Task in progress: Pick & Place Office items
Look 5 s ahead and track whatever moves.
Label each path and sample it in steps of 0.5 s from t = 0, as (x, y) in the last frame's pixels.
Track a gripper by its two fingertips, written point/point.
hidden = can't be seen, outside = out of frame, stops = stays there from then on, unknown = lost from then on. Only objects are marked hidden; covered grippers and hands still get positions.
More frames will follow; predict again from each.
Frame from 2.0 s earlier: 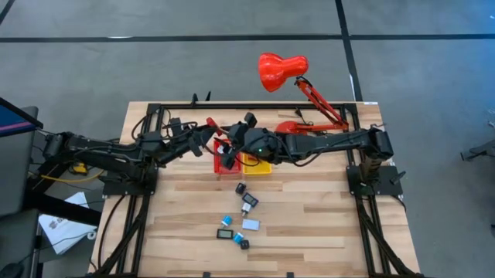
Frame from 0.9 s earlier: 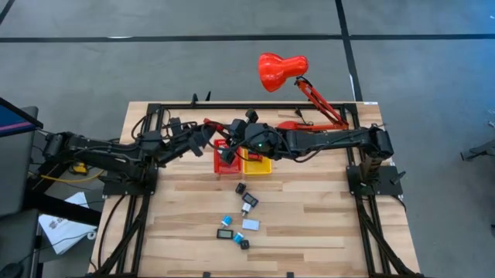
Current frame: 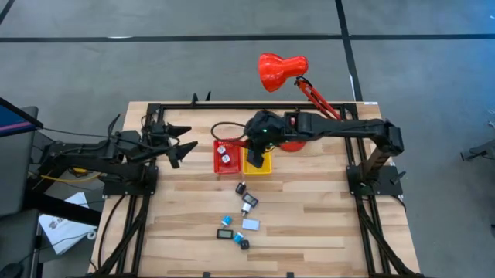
red rectangular stick: (240, 143) (249, 159) (255, 163) stops
robot's right gripper: (244, 147)/(245, 145) (253, 161)/(254, 159) (259, 165)/(260, 162) (259, 167)/(260, 165) (260, 167)/(260, 165) (260, 168)/(261, 164) (260, 168)/(261, 164) (260, 168)/(261, 164) (259, 168)/(261, 162) (253, 164)/(255, 158) (255, 192)/(258, 178)

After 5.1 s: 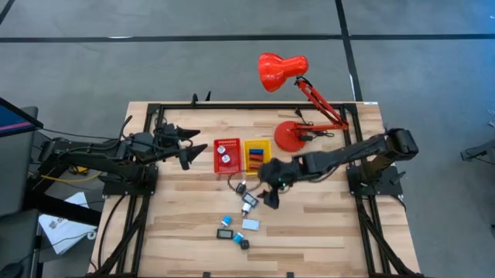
small dark purple device: (250, 199) (250, 199) (250, 199) (250, 199) (250, 199) (248, 196) (244, 191) (240, 186) stops
robot's left gripper: (201, 131)/(207, 144) (208, 147)/(212, 160) (207, 157)/(212, 171) (209, 157)/(213, 170) (209, 157)/(213, 170) (209, 160)/(214, 169) (231, 174)/(232, 177) (236, 175)/(237, 177) (235, 179)/(236, 181) stops
robot's right gripper: (258, 196)/(260, 182) (258, 208)/(264, 195) (253, 211)/(260, 198) (253, 206)/(258, 195) (254, 203)/(257, 197) (259, 199)/(262, 192) (255, 174)/(258, 167) (247, 184)/(249, 176) (243, 189)/(245, 181) (243, 187)/(245, 179) (242, 199)/(246, 184)

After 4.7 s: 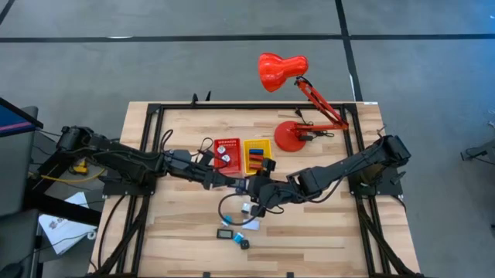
small dark purple device: (238, 184) (237, 186) (237, 188) (236, 188) (236, 189) (236, 189) (243, 181) (251, 172) (255, 161) hidden hidden
robot's left gripper: (235, 183)/(235, 183) (235, 181)/(235, 183) (236, 180)/(235, 182) (235, 181)/(235, 183) (235, 182)/(235, 184) (235, 183)/(234, 185) (234, 185)/(232, 191) (216, 166)/(209, 177) (214, 159)/(208, 171) stops
robot's right gripper: (243, 188)/(245, 179) (246, 203)/(249, 185) (241, 190)/(248, 176) (237, 189)/(242, 177) (234, 195)/(239, 185) (235, 191)/(237, 188) (236, 190)/(237, 188) (252, 174)/(253, 171) (256, 160)/(257, 158) stops

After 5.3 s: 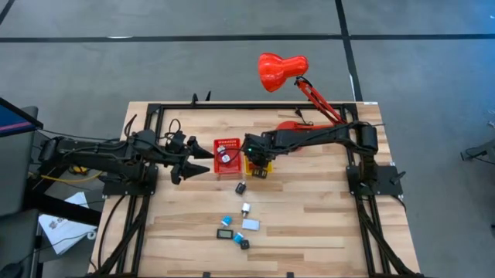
robot's left gripper: (215, 157)/(210, 169) (215, 157)/(210, 169) (215, 156)/(211, 168) (215, 156)/(211, 168) (215, 154)/(211, 166) (215, 154)/(211, 166) (215, 153)/(211, 166) (215, 153)/(211, 166) (215, 151)/(212, 163) (222, 182)/(213, 196) (222, 210)/(209, 225)
robot's right gripper: (257, 160)/(258, 157) (257, 159)/(258, 156) (257, 159)/(257, 157) (258, 161)/(258, 159) (258, 163)/(258, 161) (258, 163)/(258, 161) (258, 163)/(258, 161) (257, 164)/(259, 158) (252, 166)/(255, 160) (261, 189)/(262, 182) (272, 191)/(273, 183)

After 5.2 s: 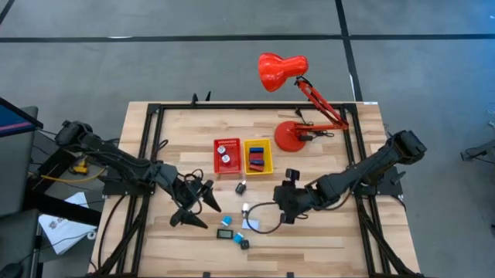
robot's left gripper: (221, 212)/(208, 228) (223, 220)/(211, 233) (222, 199)/(224, 215) (223, 206)/(228, 222) (230, 217)/(234, 233) (226, 216)/(231, 231) (223, 215)/(229, 229) (220, 211)/(226, 225) (218, 209)/(225, 223) (221, 209)/(227, 222) (222, 212)/(226, 220)
robot's right gripper: (273, 198)/(274, 190) (272, 194)/(274, 186) (271, 189)/(273, 182) (270, 188)/(272, 181) (270, 184)/(272, 177) stops

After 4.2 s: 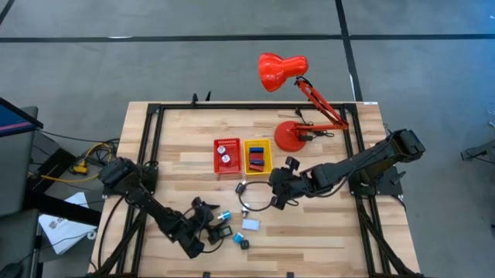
blue and white plug adapter: (225, 215) (225, 215) (225, 215) (224, 213) (225, 180) (225, 159) (228, 151) stops
robot's left gripper: (220, 207)/(227, 221) (222, 211)/(227, 221) (223, 213)/(226, 219) (224, 213)/(226, 219) (226, 179)/(229, 185) (221, 157)/(224, 161) (224, 150)/(226, 155) (224, 149)/(226, 154) (225, 150)/(228, 156) (226, 151)/(228, 157) (227, 145)/(231, 151)
robot's right gripper: (269, 183)/(272, 176) (269, 183)/(272, 176) (269, 183)/(272, 176) (269, 183)/(272, 176) (266, 180)/(269, 173) (266, 176)/(269, 169) stops

